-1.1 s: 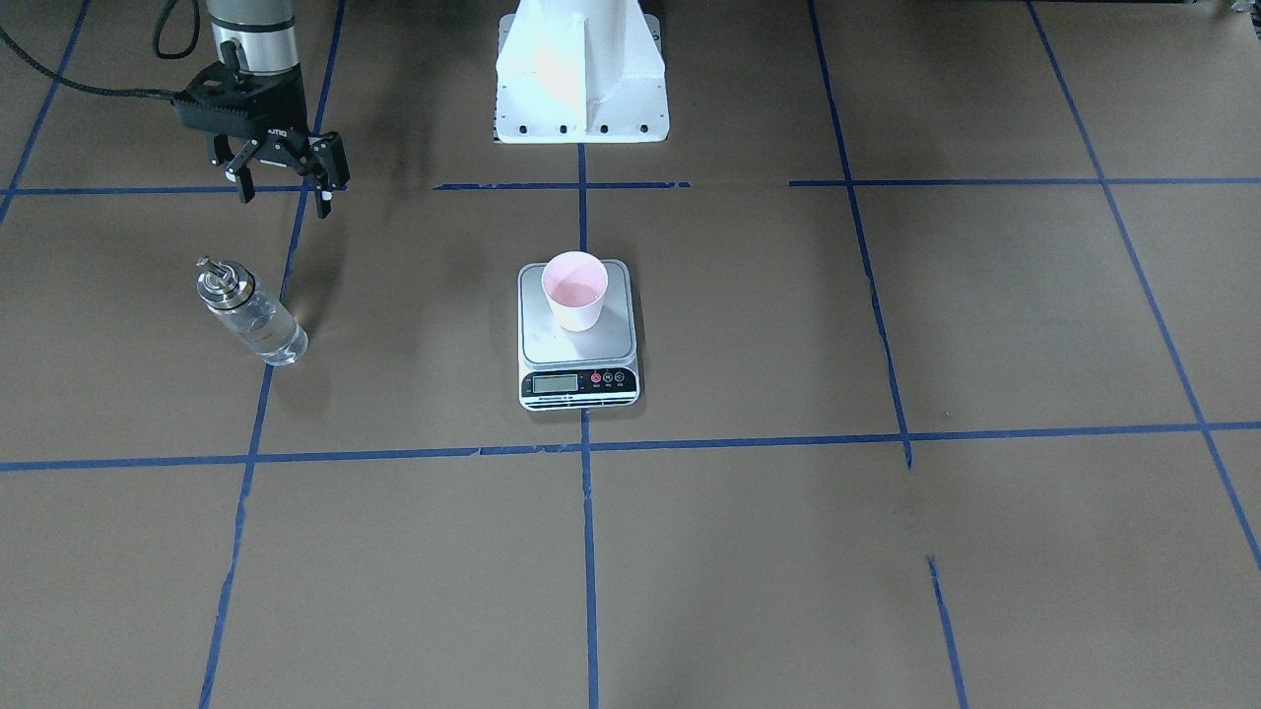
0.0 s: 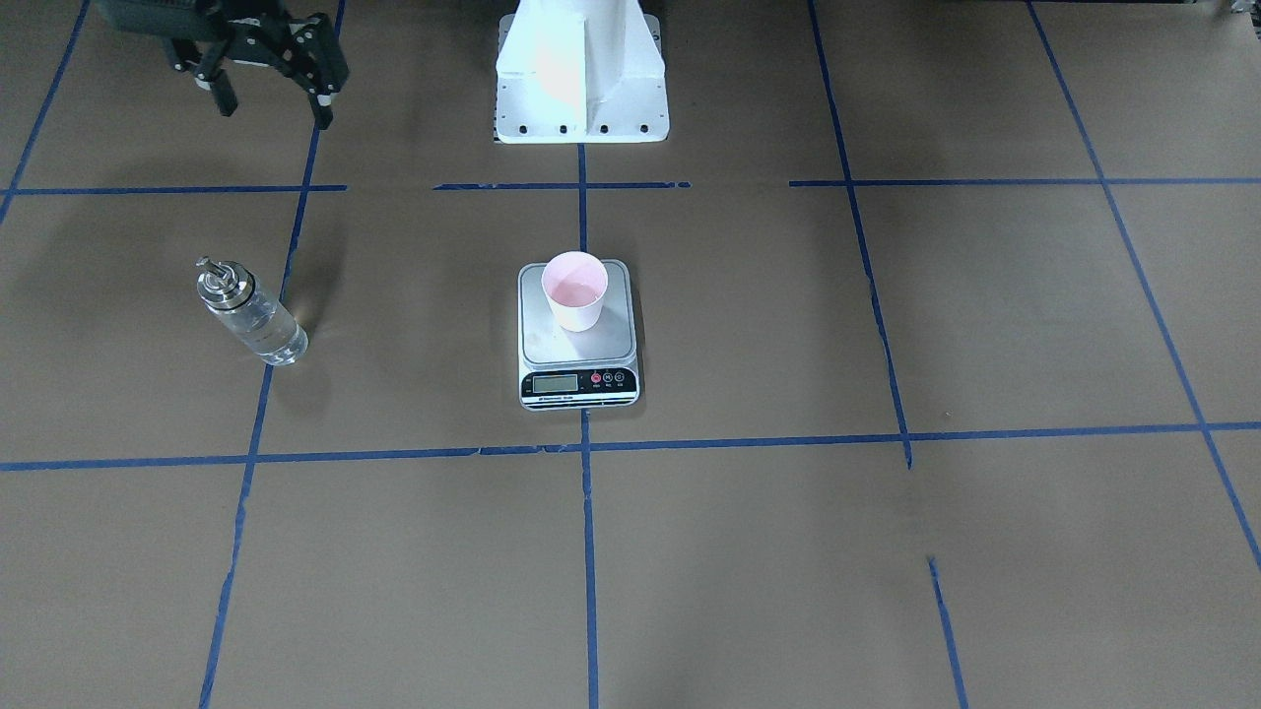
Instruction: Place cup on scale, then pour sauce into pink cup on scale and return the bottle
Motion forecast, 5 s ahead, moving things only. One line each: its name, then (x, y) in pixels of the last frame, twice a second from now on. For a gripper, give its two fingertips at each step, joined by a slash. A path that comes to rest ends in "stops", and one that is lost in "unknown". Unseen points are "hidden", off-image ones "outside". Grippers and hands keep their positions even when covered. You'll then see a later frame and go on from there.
robot's right gripper: (317, 124)/(228, 113) (134, 193)/(19, 190) outside outside outside outside outside outside stops

